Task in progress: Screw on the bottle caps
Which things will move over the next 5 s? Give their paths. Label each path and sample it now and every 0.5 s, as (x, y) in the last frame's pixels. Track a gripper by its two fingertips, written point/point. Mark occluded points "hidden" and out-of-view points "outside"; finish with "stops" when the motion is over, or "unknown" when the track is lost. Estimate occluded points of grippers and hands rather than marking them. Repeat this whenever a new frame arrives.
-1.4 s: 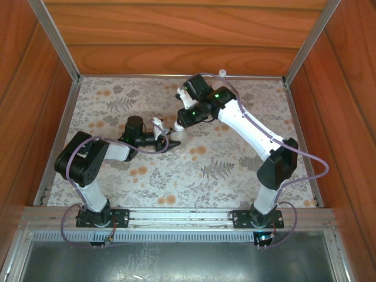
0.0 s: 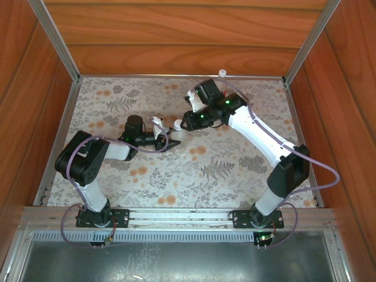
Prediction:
white bottle cap: (179, 125) (180, 125) (180, 126) (182, 129) (184, 133) (183, 133) (183, 132) hidden (188, 130) stops
robot's left gripper: (178, 132)/(180, 142) (178, 132)/(180, 142) (177, 131)/(180, 142) (181, 135)/(183, 146) (183, 137)/(185, 149) (183, 138)/(184, 150) (180, 128)/(184, 139) (180, 125)/(185, 136) (185, 134)/(187, 146) stops
robot's right gripper: (182, 126)/(188, 125) (178, 121)/(182, 120) (185, 130)/(190, 130) (187, 141)/(193, 124) (185, 142)/(186, 128) (184, 141)/(185, 131) (182, 129)/(187, 123) (185, 131)/(198, 117) (188, 141)/(192, 122) (185, 141)/(188, 123) (186, 136)/(187, 128)

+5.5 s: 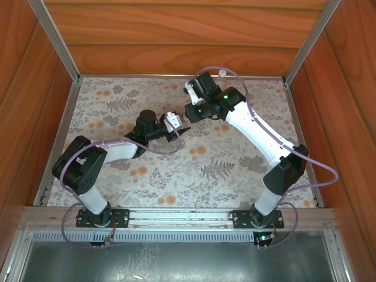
clear unlabeled plastic bottle: (184, 125) (191, 133) (194, 137) (196, 138) (197, 137) (197, 137) (195, 130) (191, 122) (190, 129) (189, 134) (189, 133)
white bottle cap: hidden (193, 120) (193, 121) (194, 121) (195, 119) (196, 119) (195, 113) (193, 108) (190, 113) (187, 117) (186, 115)
robot's left gripper: (184, 116)/(189, 127) (189, 125)/(191, 137) (195, 129)/(193, 141) (196, 130)/(193, 142) (197, 128)/(195, 139) (197, 128)/(195, 139) (195, 119)/(197, 130) (186, 111)/(191, 120) (188, 123)/(188, 134) stops
robot's right gripper: (186, 115)/(194, 112) (195, 123)/(205, 109) (189, 133)/(193, 117) (189, 130)/(194, 115) (190, 127)/(194, 115) (191, 124)/(194, 115) (191, 115)/(196, 109) (187, 110)/(200, 102) (192, 116)/(199, 102) (184, 121)/(190, 110) (183, 120)/(187, 114)

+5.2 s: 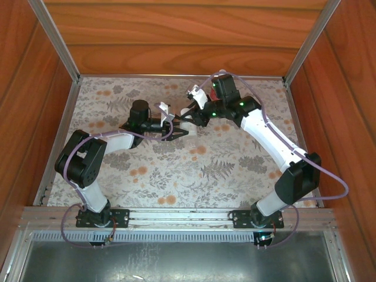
clear unlabeled plastic bottle: (189, 132) (182, 119) (184, 122) (186, 126) (190, 125) (196, 123) stops
white bottle cap: (186, 113) (183, 105) (184, 108) (185, 110) (189, 109) (194, 107) (197, 107) (197, 109) hidden hidden (200, 109)
robot's left gripper: (188, 123)/(189, 132) (180, 112)/(185, 121) (185, 118)/(188, 128) (186, 120)/(188, 130) (186, 119)/(188, 129) (181, 113)/(187, 132) (174, 116)/(182, 134) (173, 116)/(181, 133) (170, 118)/(179, 132) (161, 114)/(172, 127) (129, 107)/(148, 116)
robot's right gripper: (182, 117)/(186, 111) (179, 110)/(189, 104) (180, 110)/(192, 99) (176, 115)/(184, 105) (178, 115)/(183, 109) (186, 108)/(192, 104) (190, 108)/(197, 105) (188, 110)/(200, 104) (188, 107)/(200, 100) (202, 101)/(218, 94) (231, 109)/(251, 108)

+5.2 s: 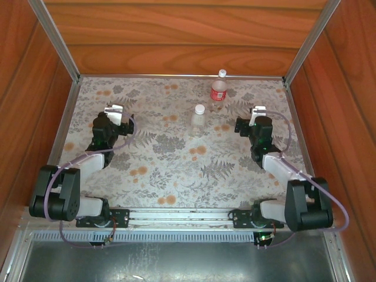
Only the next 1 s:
robot's left gripper: (111, 110)/(132, 115) (99, 124)/(120, 124) (96, 125)/(117, 124)
robot's right gripper: (239, 117)/(259, 118) (244, 129)/(264, 132) (244, 123)/(263, 126)

